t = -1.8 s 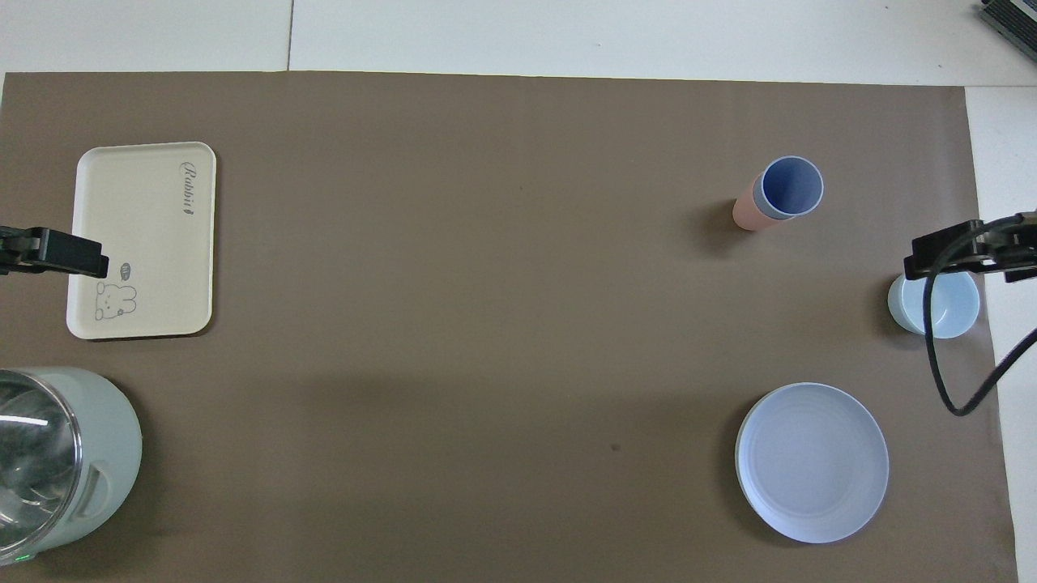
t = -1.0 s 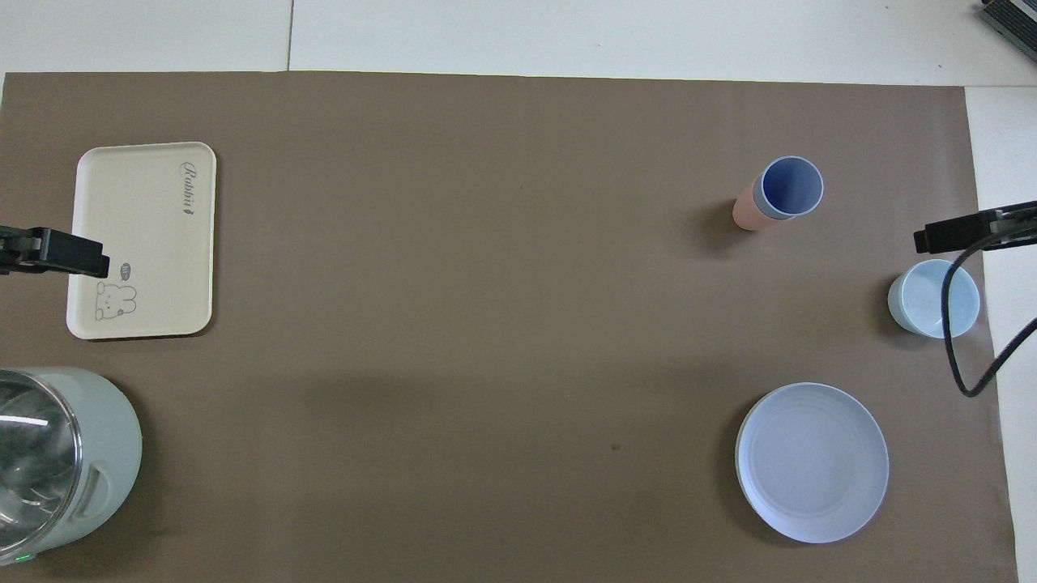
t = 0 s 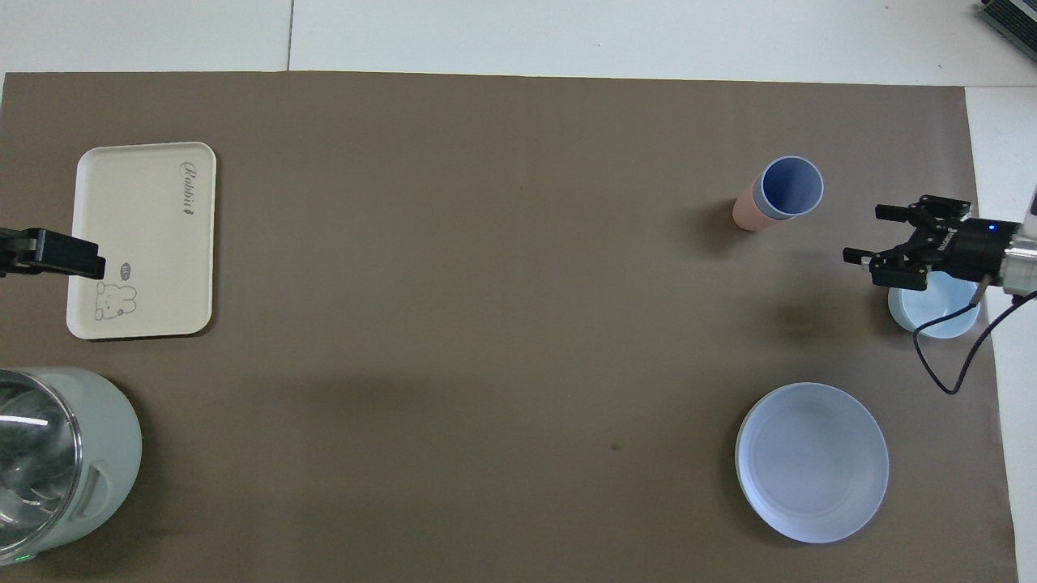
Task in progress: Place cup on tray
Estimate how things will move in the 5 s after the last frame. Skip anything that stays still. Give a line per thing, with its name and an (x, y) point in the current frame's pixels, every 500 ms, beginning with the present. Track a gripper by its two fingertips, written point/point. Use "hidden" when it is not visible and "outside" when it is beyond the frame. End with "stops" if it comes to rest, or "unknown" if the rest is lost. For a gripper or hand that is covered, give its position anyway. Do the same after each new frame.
blue ribbed cup: (779, 193) (779, 193) (779, 193) (779, 193) (781, 188) (789, 169) (752, 168) (647, 209) (610, 237) stops
pink cup: (766, 201) (766, 201) (766, 201) (765, 201) (767, 197) (778, 182) (753, 187) (666, 228) (634, 256) stops
robot's left gripper: (93, 267)/(0, 266) (92, 270)/(16, 269) (91, 271)/(17, 271) (90, 274)/(23, 273) (65, 276)/(58, 276) (87, 275)/(28, 275) (90, 271)/(23, 271) (189, 242)/(140, 253) (382, 182)/(350, 214) (511, 171)/(480, 207) (559, 182)/(528, 214)
robot's right gripper: (875, 211)/(844, 252) (816, 207)/(790, 247) (794, 190)/(765, 230) (777, 178)/(747, 218) (779, 176)/(751, 211) (796, 152)/(766, 193) (766, 155)/(733, 203) (655, 198)/(619, 251) (637, 217)/(600, 274) stops

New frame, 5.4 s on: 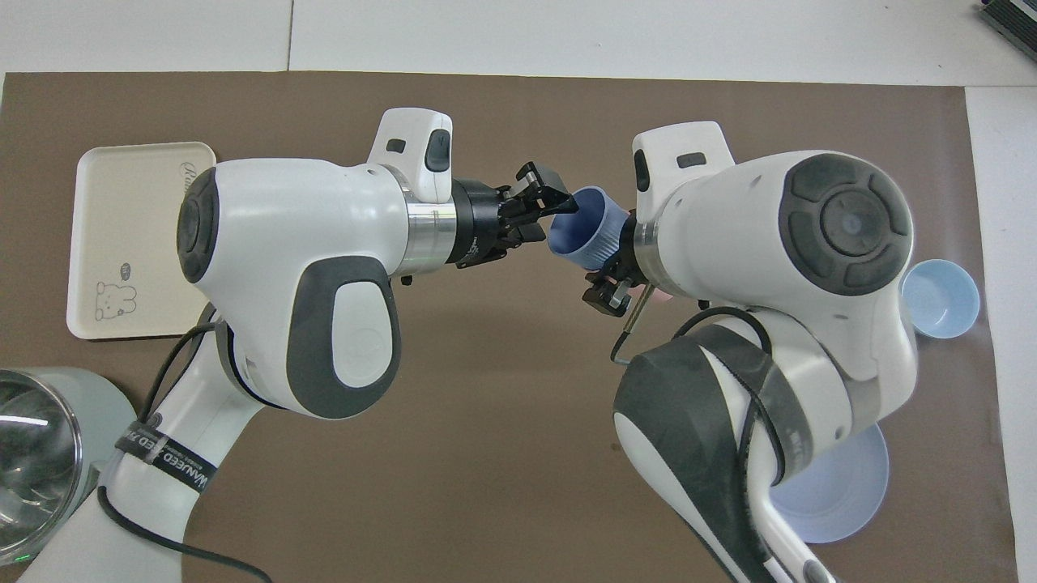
blue ribbed cup: (604, 240) (612, 234) (597, 215) (551, 163) (356, 124) (157, 170) (88, 187) (113, 183) stops
pink cup: (632, 259) (635, 253) (635, 253) (635, 253) (685, 194) (771, 135) (760, 147) (762, 186) (758, 195) stops
robot's left gripper: (570, 200)/(541, 227) (557, 216)/(553, 220) (555, 216)/(552, 218) (495, 151)/(492, 153) (303, 105)/(300, 107) (97, 149)/(94, 150) (30, 171)/(26, 171) (67, 169)/(64, 170) (72, 161)/(57, 166) (72, 151)/(37, 159) (92, 170)/(42, 169)
robot's right gripper: (634, 219)/(597, 275) (642, 215)/(605, 271) (642, 215)/(605, 270) (641, 215)/(604, 270) (694, 166)/(649, 214) (784, 104)/(746, 143) (770, 126)/(737, 161) (775, 165)/(745, 198) (778, 169)/(743, 207) (813, 147)/(774, 193) (862, 161)/(822, 211)

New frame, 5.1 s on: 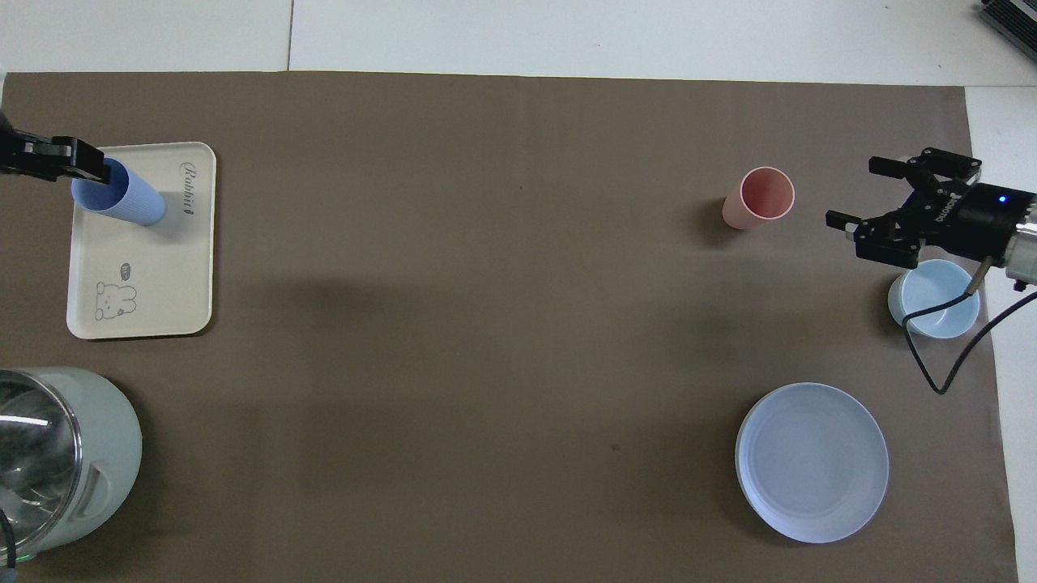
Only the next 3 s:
robot's left gripper: (100, 173)/(49, 170) (101, 229)/(40, 223) (83, 273)/outside (81, 274)/outside (80, 273)/outside (77, 271)/outside (71, 265)/outside
robot's right gripper: (868, 164)/(827, 215) (920, 189)/(862, 235) (972, 216)/(894, 245) (1026, 273)/(931, 277) (970, 287)/(872, 283) (1020, 284)/(922, 278) (1031, 282)/(932, 278)

